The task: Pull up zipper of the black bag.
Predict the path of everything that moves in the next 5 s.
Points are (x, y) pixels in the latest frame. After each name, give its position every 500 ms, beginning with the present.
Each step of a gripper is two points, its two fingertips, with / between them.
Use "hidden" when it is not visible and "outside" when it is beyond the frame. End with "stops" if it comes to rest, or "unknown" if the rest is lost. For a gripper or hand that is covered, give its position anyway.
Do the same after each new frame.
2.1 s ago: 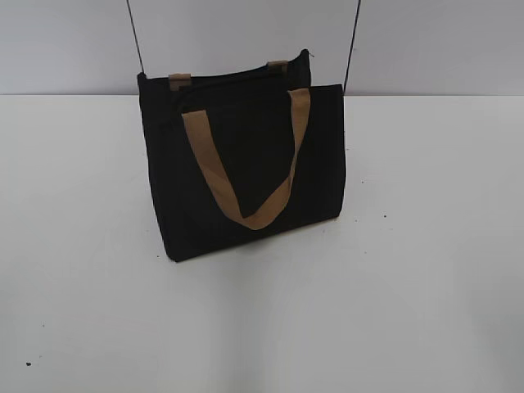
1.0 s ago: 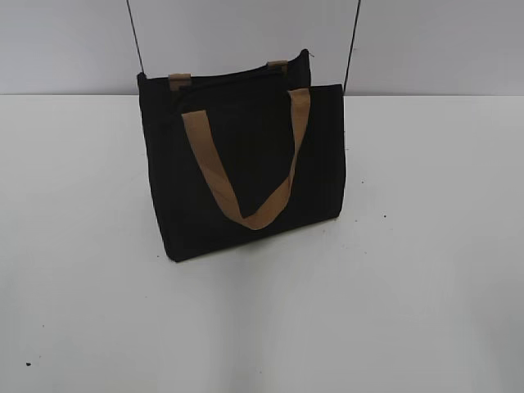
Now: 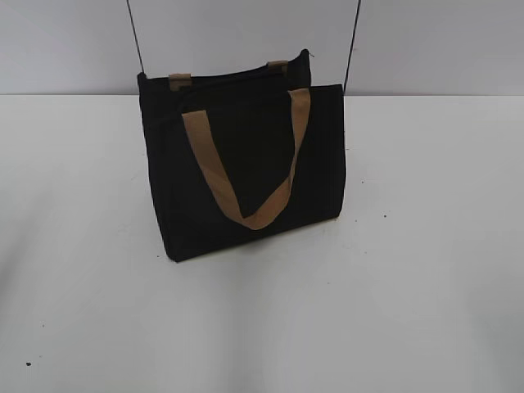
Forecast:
robot's left gripper: outside (14, 160)/(51, 164) (104, 214)/(130, 224) (132, 173)/(156, 186) (157, 169)/(179, 181) (164, 176)/(176, 182) (168, 182)/(170, 183) (161, 177)/(162, 178) (128, 162)/(130, 163) (116, 127)/(118, 128) (94, 96)/(97, 97)

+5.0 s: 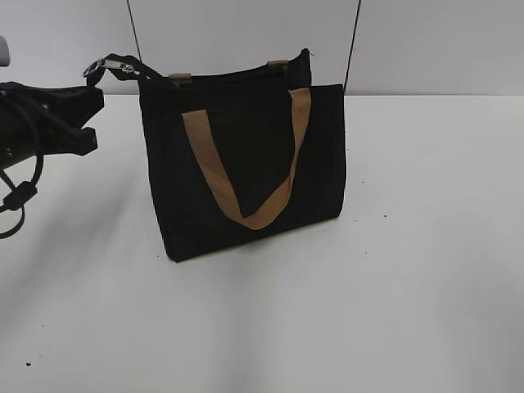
robot's left gripper: (96, 97)/(98, 98) (80, 86)/(83, 87) (74, 66)/(76, 67) (72, 50)/(74, 51) (72, 44)/(74, 45) (72, 44)/(74, 44) (72, 44)/(74, 44) (72, 43)/(74, 44) (72, 43)/(74, 44) (72, 45)/(74, 45) (73, 60)/(76, 60)
robot's right gripper: outside outside (397, 64)/(418, 52) (220, 80)/(248, 66) (162, 72)/(190, 60) (141, 112)/(167, 101) (141, 112)/(167, 102) (120, 111)/(147, 97) (131, 102)/(141, 97) (136, 98)/(136, 98) (176, 80)/(176, 80)

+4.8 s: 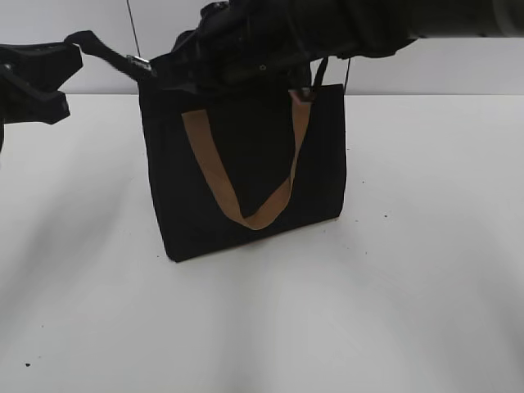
robot's left gripper: (71, 54)/(74, 55) (73, 69)/(76, 70) (62, 64)/(65, 65) (59, 82)/(62, 83) (57, 80)/(59, 81) (39, 79)/(42, 80) (38, 83)/(41, 84) (37, 83)/(40, 84) (37, 83)/(40, 84) (51, 80)/(53, 81) (70, 108)/(87, 111)
robot's right gripper: (164, 78)/(164, 78) (197, 88)/(197, 88) (216, 86)/(216, 86) (217, 79)/(217, 79) (239, 75)/(239, 75) (243, 59)/(243, 59) (278, 56)/(278, 56) (312, 46)/(312, 46) (311, 44)/(313, 44) (294, 30)/(317, 32) (314, 40)/(342, 35)

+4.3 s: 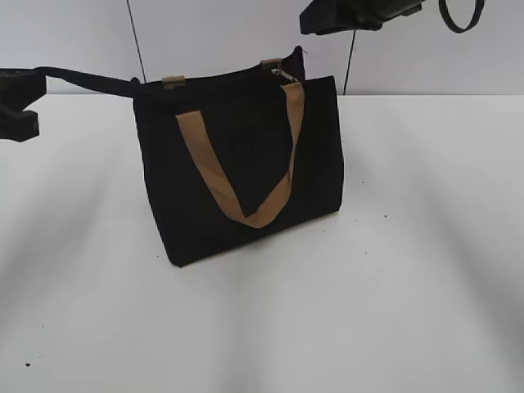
robot's left gripper: (36, 81)/(39, 82) (76, 103)/(80, 105) (43, 137)/(86, 137) (7, 157)/(59, 153) outside outside outside outside stops
robot's right gripper: (301, 29)/(313, 30) (296, 49)/(324, 48) (359, 59)/(390, 49) (402, 69)/(436, 58) (421, 82)/(457, 71) outside outside outside stops

